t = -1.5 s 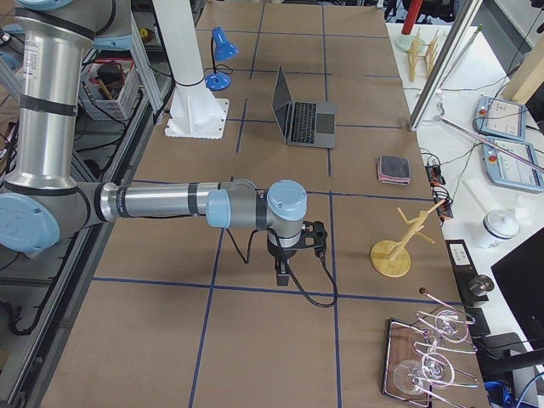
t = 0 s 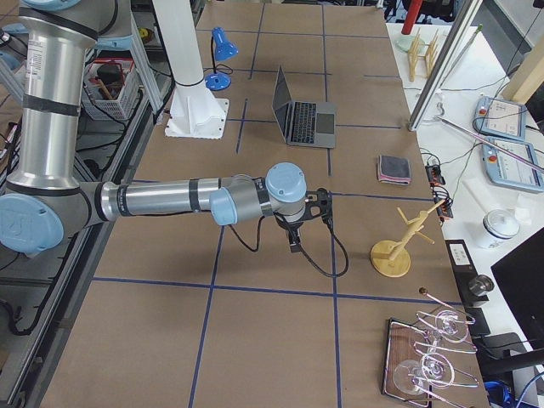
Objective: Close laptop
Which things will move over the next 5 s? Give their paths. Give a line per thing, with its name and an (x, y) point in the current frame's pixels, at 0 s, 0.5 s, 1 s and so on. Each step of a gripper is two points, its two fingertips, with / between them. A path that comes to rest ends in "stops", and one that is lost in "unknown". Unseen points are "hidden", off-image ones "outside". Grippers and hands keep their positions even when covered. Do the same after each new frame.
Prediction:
left gripper: (296, 252)/(295, 247) (279, 218)/(281, 213) (263, 183)/(266, 180) (247, 149)/(252, 146) (240, 133)/(246, 131) (243, 126)/(248, 125) (249, 122)/(251, 121) (259, 116)/(260, 115) (268, 111)/(270, 110) (278, 108)/(280, 107) (288, 108)/(290, 107)
right gripper: outside outside outside (270, 59)/(277, 59) (263, 74)/(269, 75) (264, 79)/(268, 79) (267, 81)/(269, 81) (277, 76)/(279, 76) (284, 74)/(286, 74) (291, 72)/(293, 72) (300, 73)/(302, 73)

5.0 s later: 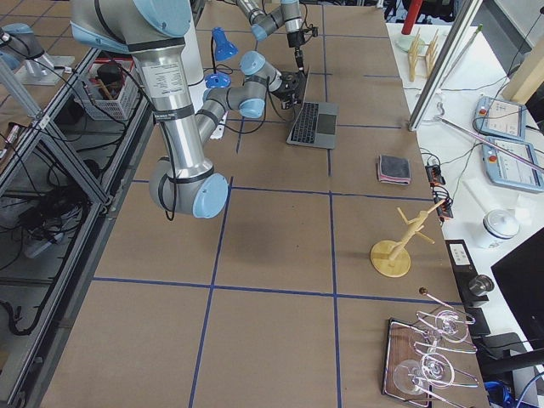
left gripper: (289, 108)/(291, 107) (301, 121)/(302, 120) (312, 133)/(314, 132) (309, 138)/(311, 136) (307, 143)/(308, 140) (305, 155)/(306, 152) (306, 190)/(307, 185) (307, 224)/(307, 219) (295, 257)/(296, 250) (278, 277)/(278, 271) (276, 277)/(277, 271)
right gripper: (301, 73)/(303, 73) (310, 83)/(312, 83) (319, 92)/(320, 92) (318, 88)/(320, 88) (317, 84)/(319, 84) (316, 81)/(318, 81) outside outside outside outside outside

